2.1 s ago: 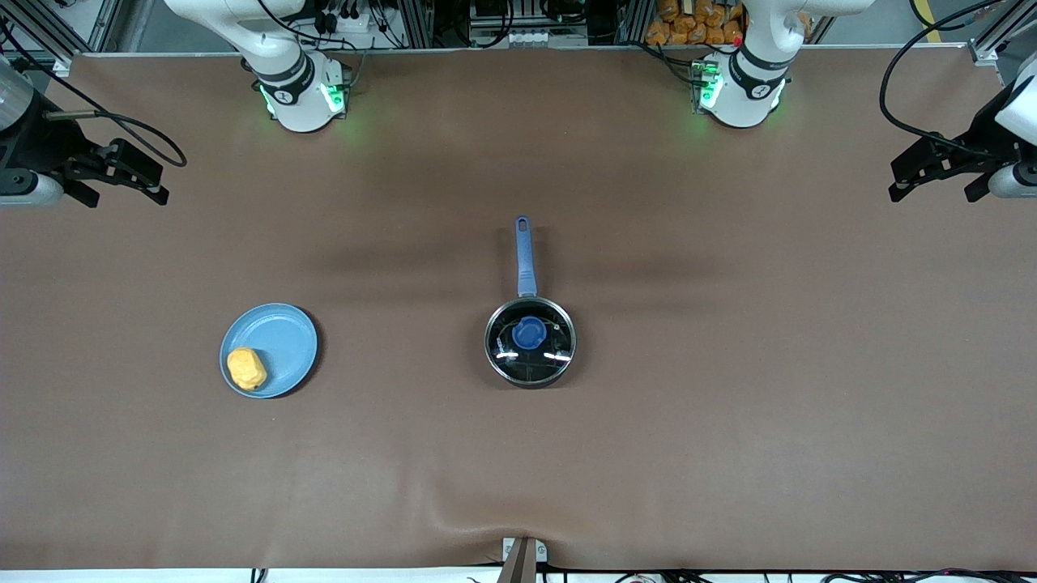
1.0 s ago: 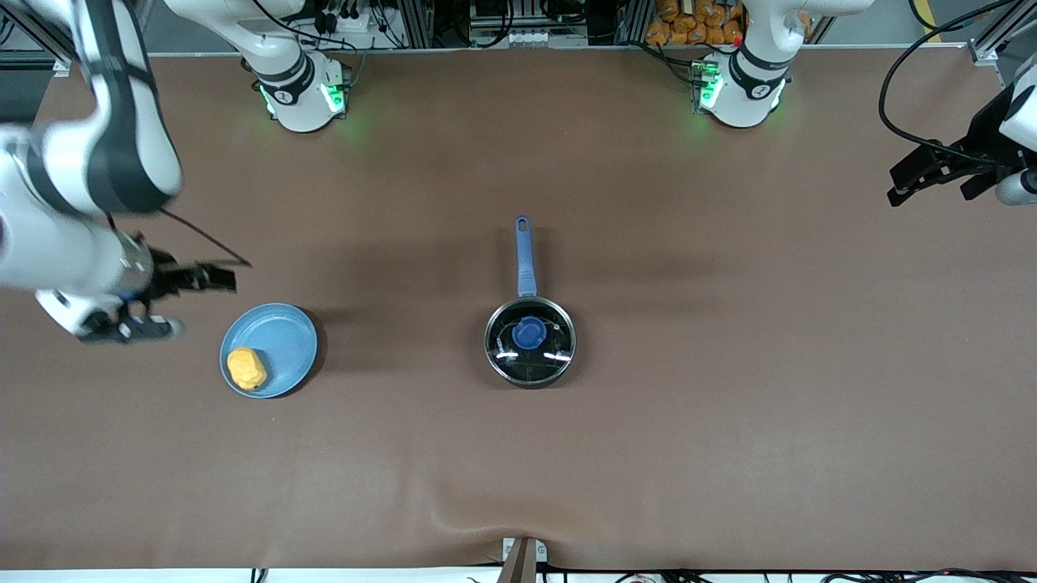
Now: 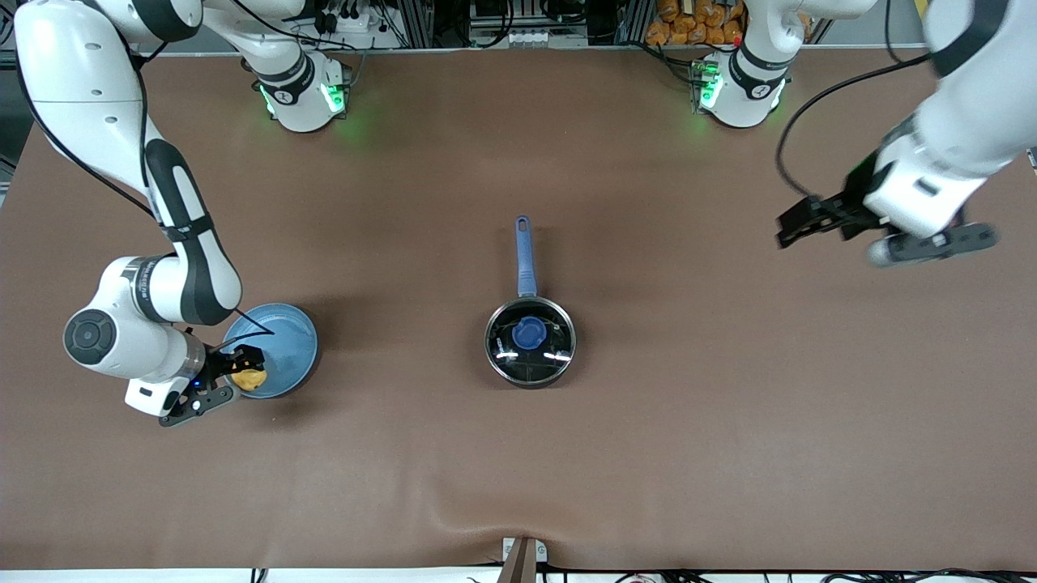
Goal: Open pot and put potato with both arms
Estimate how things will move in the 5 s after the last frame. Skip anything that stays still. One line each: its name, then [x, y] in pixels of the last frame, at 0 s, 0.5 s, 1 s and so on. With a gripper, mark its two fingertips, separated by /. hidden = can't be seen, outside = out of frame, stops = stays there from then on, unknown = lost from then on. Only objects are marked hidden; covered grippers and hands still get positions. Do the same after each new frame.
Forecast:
yellow potato: [248, 369] [248, 369] [245, 371] [243, 373] [244, 376] [289, 358] [335, 341] [394, 327] [424, 331] [451, 337] [499, 330]
glass lid with blue knob: [530, 340] [530, 340] [530, 340] [530, 340] [530, 340] [530, 340] [530, 340] [530, 340] [535, 340] [563, 345] [659, 325]
robot's left gripper: [784, 242]/[842, 234] [684, 282]/[737, 267] [598, 308]/[648, 290] [541, 328]/[586, 310] [518, 332]/[561, 315] [508, 341]/[552, 326] [507, 345]/[550, 330] [509, 347]/[549, 333] [513, 351]/[540, 341] [545, 356]/[574, 343] [638, 336]/[668, 325]
robot's right gripper: [215, 386]/[257, 367] [224, 383]/[265, 365] [229, 382]/[264, 366] [234, 382]/[258, 371] [223, 390]/[248, 379] [254, 369]/[282, 365] [321, 352]/[349, 352] [381, 336]/[410, 339] [410, 339]/[437, 344] [437, 344]/[461, 350] [484, 337]/[511, 335]

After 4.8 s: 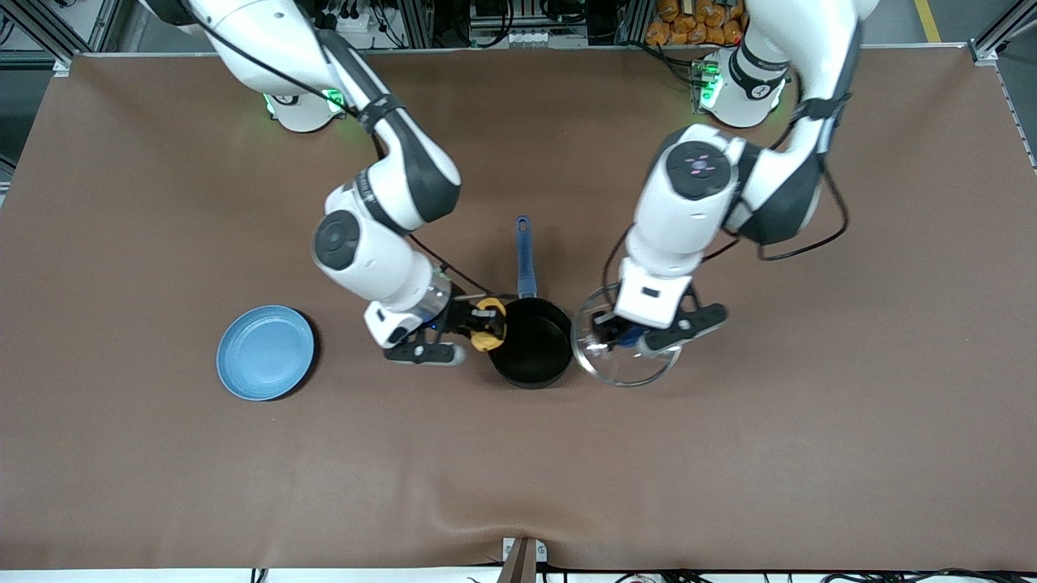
yellow potato: [488, 325] [517, 337] hidden hidden hidden hidden [540, 360] stops
glass lid with blue knob: [625, 335] [712, 310] [765, 297] [759, 312] [755, 323] [753, 333] [749, 343] stops
robot's left gripper: [605, 348]/[634, 335] [701, 319]/[731, 311] [749, 305]/[779, 300] [746, 319]/[775, 315] [745, 334]/[772, 330] [743, 343]/[768, 339] [737, 347]/[772, 341] [735, 352]/[777, 346] [761, 327]/[808, 322] [807, 242]/[863, 237] [870, 189]/[937, 182]
robot's right gripper: [472, 335]/[498, 335] [505, 347]/[532, 342] [514, 350]/[540, 344] [519, 351]/[544, 345] [521, 352]/[546, 347] [521, 358]/[546, 352] [516, 363]/[548, 355] [501, 358]/[534, 351] [383, 342]/[431, 342] [225, 343]/[278, 345] [126, 309]/[181, 313]

